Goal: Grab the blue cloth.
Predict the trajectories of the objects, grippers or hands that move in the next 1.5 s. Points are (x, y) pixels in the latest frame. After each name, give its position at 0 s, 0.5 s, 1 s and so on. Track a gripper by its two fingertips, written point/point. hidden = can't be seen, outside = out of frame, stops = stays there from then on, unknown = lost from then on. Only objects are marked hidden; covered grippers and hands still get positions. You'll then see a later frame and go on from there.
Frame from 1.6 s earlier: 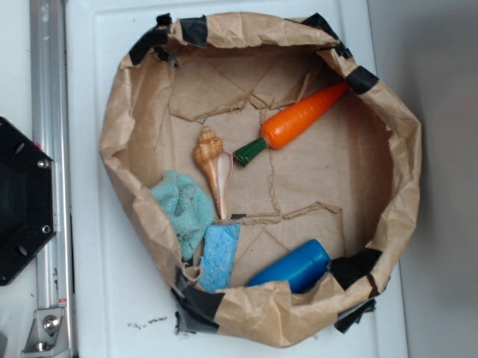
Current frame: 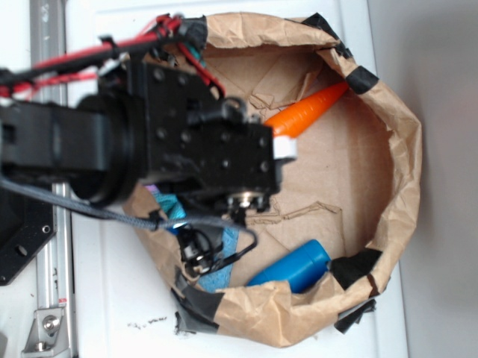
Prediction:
light blue cloth: (181, 212) (181, 212) hidden (233, 149)
robot's right gripper: (169, 170)/(191, 237) (167, 193)/(182, 241) (171, 203)/(180, 231) (215, 164)/(219, 188)

